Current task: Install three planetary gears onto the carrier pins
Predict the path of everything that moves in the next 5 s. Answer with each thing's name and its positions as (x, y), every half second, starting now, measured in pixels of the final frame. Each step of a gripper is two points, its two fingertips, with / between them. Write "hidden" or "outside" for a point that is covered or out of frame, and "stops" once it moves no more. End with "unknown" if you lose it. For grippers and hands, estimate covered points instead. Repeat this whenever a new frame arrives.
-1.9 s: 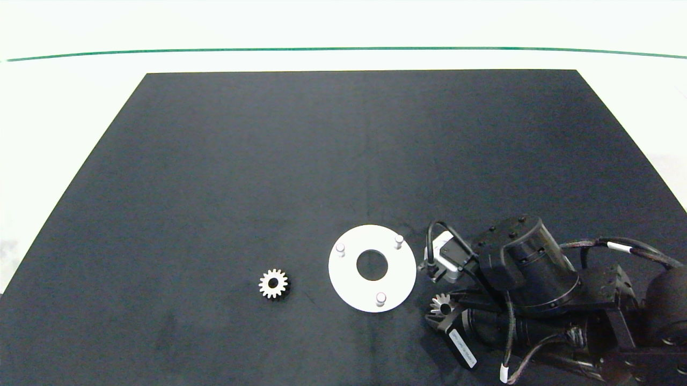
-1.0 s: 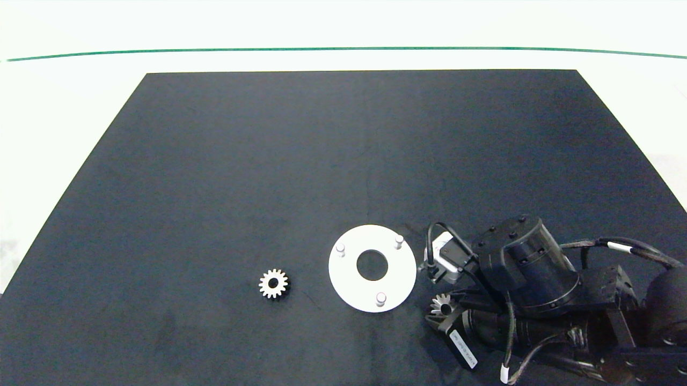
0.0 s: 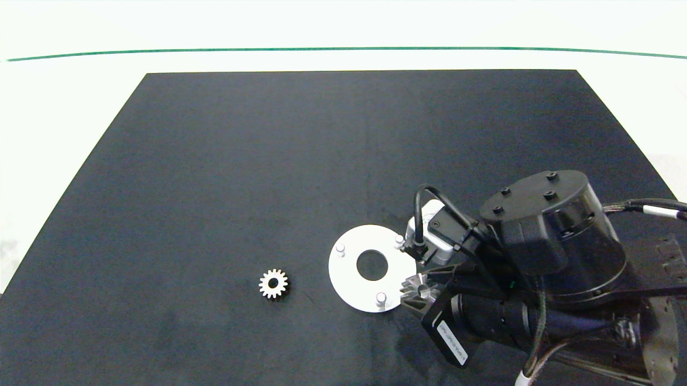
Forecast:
small silver gear: (419, 291) (401, 292) (386, 291) (382, 291) (381, 294) stops
right gripper: (400, 300)/(413, 280) (384, 304)/(396, 282) (370, 305)/(382, 282) (366, 305)/(379, 282) (365, 308)/(378, 284) (362, 308)/(376, 285) (356, 314)/(385, 274) (447, 281)/(497, 240) (489, 264)/(544, 230) (488, 262)/(540, 237) (464, 261)/(507, 238)

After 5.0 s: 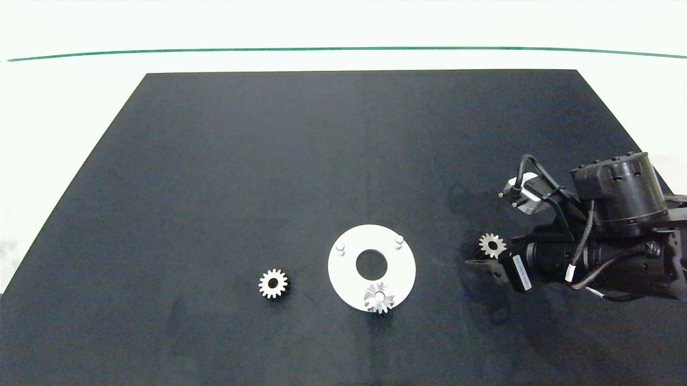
small silver gear: (492, 248) (492, 248) (489, 248) (486, 249) (485, 249) (485, 249) (488, 251) (490, 242) (449, 222) (415, 232) (404, 236)
right gripper: (464, 261)/(507, 238) (461, 255)/(498, 235) (462, 254)/(491, 237) (464, 253)/(484, 240) (465, 253)/(481, 241) (465, 253)/(481, 241) (467, 256)/(483, 244) (470, 249)/(483, 235) (431, 230)/(444, 215) (399, 241)/(411, 225) (389, 245)/(401, 229)

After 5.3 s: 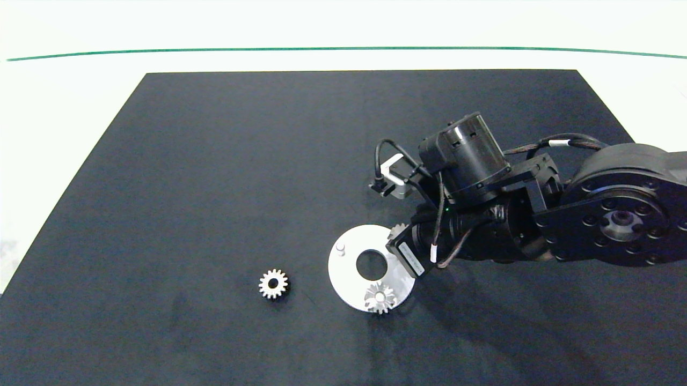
right gripper: (386, 246)/(399, 229) (387, 246)/(400, 228) (386, 242)/(399, 226) (385, 239)/(398, 224) (384, 239)/(402, 223) (385, 239)/(426, 212) outside outside outside outside outside
left gripper: outside outside outside outside outside outside outside outside (161, 293)/(217, 347) (198, 283)/(252, 330) (234, 273)/(287, 313)

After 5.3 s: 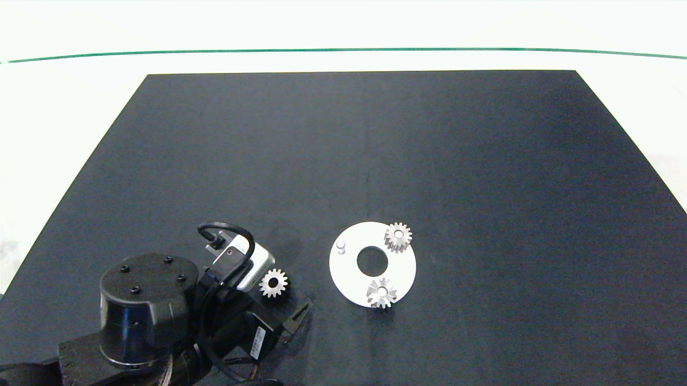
small silver gear: (274, 284) (274, 284) (274, 284) (274, 284) (274, 284) (274, 282) (273, 282) (282, 270) (304, 257) (326, 245) (336, 250)
left gripper: (258, 267)/(310, 301) (258, 268)/(306, 300) (263, 272)/(300, 296) (268, 275)/(296, 292) (270, 275)/(294, 289) (270, 274)/(293, 287) (269, 273)/(292, 287) (278, 261)/(301, 277) (300, 248)/(323, 264) (322, 236)/(344, 252) (331, 240)/(353, 257)

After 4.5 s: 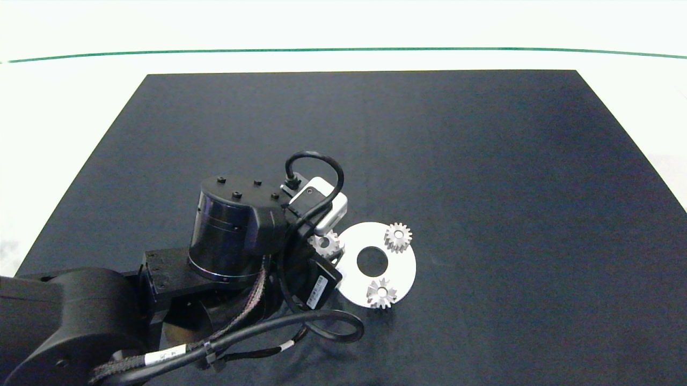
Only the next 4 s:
small silver gear: (325, 244) (335, 250) (342, 251) (343, 248) (342, 246) (339, 242) stops
left gripper: (321, 236)/(343, 252) (331, 240)/(352, 256) (336, 241)/(358, 258) (338, 238)/(359, 255) (336, 236)/(358, 253) (334, 233)/(355, 250) (333, 228)/(354, 245) (333, 228)/(355, 245) (323, 222)/(362, 253)

